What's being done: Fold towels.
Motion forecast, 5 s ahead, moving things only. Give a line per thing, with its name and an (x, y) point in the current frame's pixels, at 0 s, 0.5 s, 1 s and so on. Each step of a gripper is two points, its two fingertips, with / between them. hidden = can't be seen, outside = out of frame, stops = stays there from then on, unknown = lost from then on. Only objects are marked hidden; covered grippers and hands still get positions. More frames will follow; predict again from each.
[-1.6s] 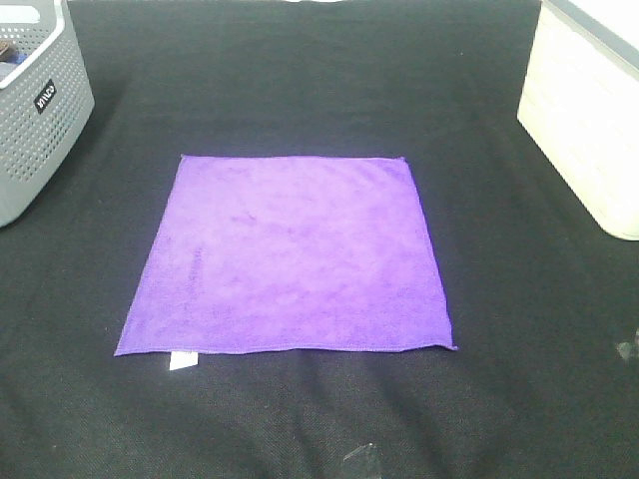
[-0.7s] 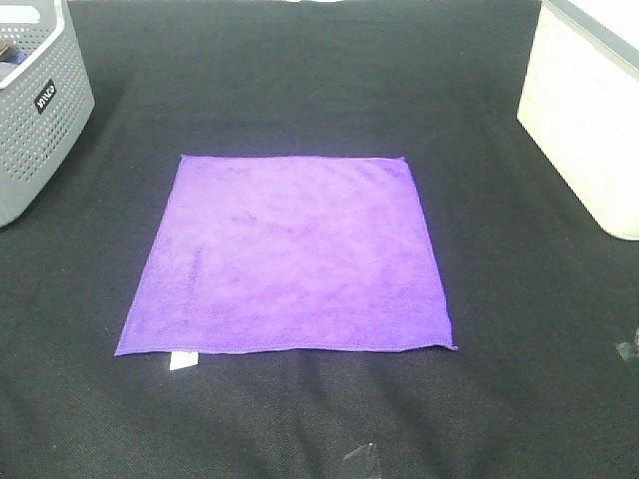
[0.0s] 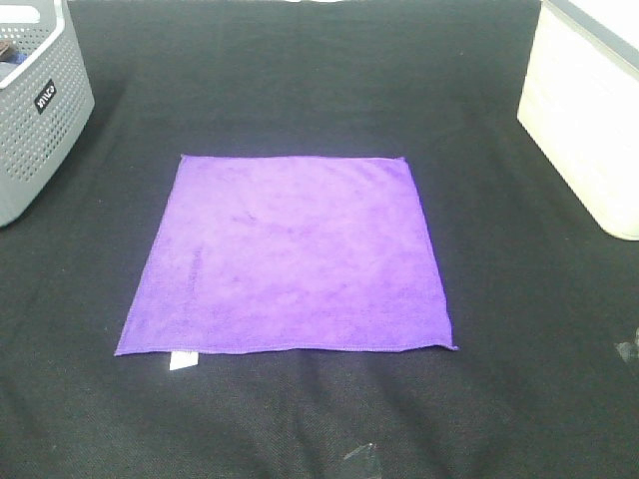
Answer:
left gripper: outside outside outside outside outside outside outside outside (54, 200)/(0, 245) (91, 230)/(36, 273) (112, 262)/(57, 299)
right gripper: outside outside outside outside outside outside (530, 229)/(542, 247) (507, 191)/(538, 227) (484, 153)/(534, 208) (467, 211)/(515, 267) (465, 235)/(514, 285)

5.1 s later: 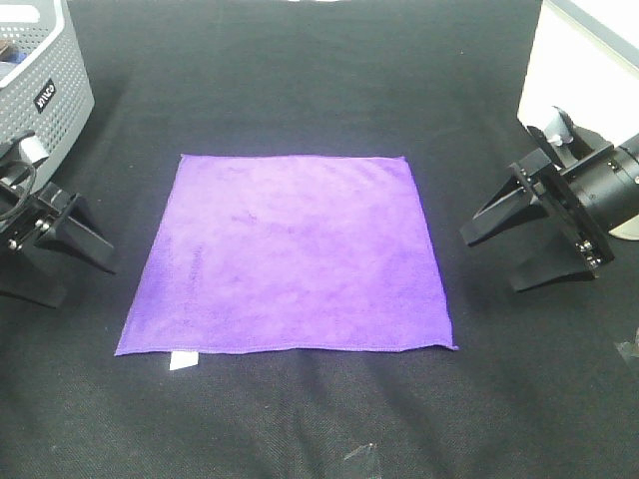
purple towel: (292, 257) (292, 257) (292, 257) (293, 257) (296, 256) (296, 259) (296, 263) (297, 248) (300, 234) (299, 222) (298, 211)
left gripper: (115, 266)/(60, 302) (117, 274)/(63, 310) (120, 282)/(66, 317) (175, 301)/(125, 321) (216, 316)/(194, 325) (193, 327)/(179, 333) (161, 338)/(152, 341) (166, 304)/(158, 307) (206, 232)/(198, 235) (215, 204)/(208, 206) (213, 187)/(207, 189)
right gripper: (464, 237)/(514, 286) (460, 252)/(508, 302) (455, 267)/(501, 317) (426, 277)/(466, 317) (387, 306)/(414, 319) (401, 315)/(420, 321) (423, 321)/(434, 323) (427, 282)/(436, 284) (407, 228)/(414, 230) (398, 198)/(404, 200) (398, 179)/(404, 181)

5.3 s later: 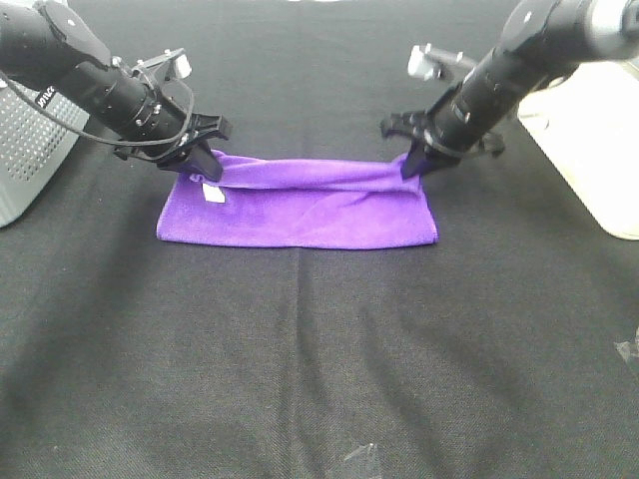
purple towel: (299, 204) (299, 208) (299, 211) (299, 212) (299, 212) (299, 212) (302, 212) (310, 212) (289, 211) (265, 205) (291, 208)
left gripper: (219, 176)/(213, 178) (226, 177)/(219, 180) (200, 179)/(151, 175) (181, 177)/(126, 180) (186, 186)/(137, 206) (203, 191)/(158, 213) (234, 191)/(187, 213) (229, 212)/(215, 218) (195, 217)/(188, 219) (188, 186)/(182, 189) (264, 189)/(257, 191)
right gripper: (403, 174)/(410, 176) (401, 188)/(408, 190) (401, 180)/(439, 181) (428, 174)/(482, 176) (441, 184)/(503, 185) (441, 184)/(503, 185) (441, 184)/(503, 185) (441, 184)/(503, 185) (441, 181)/(504, 183) (446, 159)/(511, 162) (455, 135)/(521, 138)

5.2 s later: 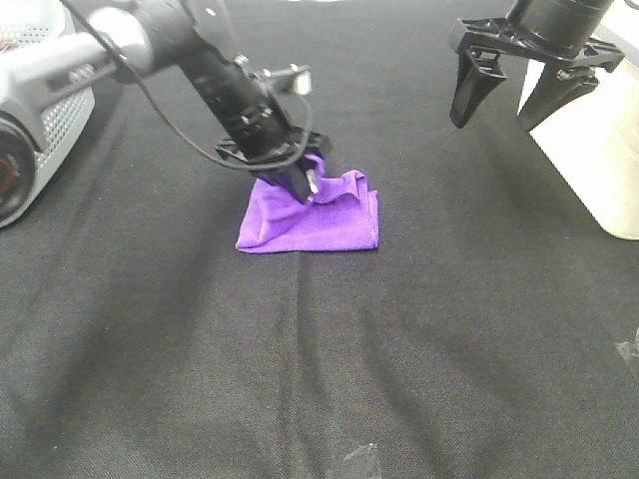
left gripper: (309, 199)/(302, 201) (366, 189)/(339, 193) (385, 162)/(346, 165) (359, 141)/(316, 141) (350, 150)/(305, 151) outside outside outside outside outside outside
right gripper: (458, 126)/(525, 129) (471, 90)/(541, 93) (482, 58)/(555, 62) (491, 37)/(566, 41) (468, 51)/(534, 55) (401, 109)/(442, 113) (333, 167)/(349, 171) (324, 201)/(331, 206) (345, 217)/(352, 222) (350, 193)/(357, 198) outside

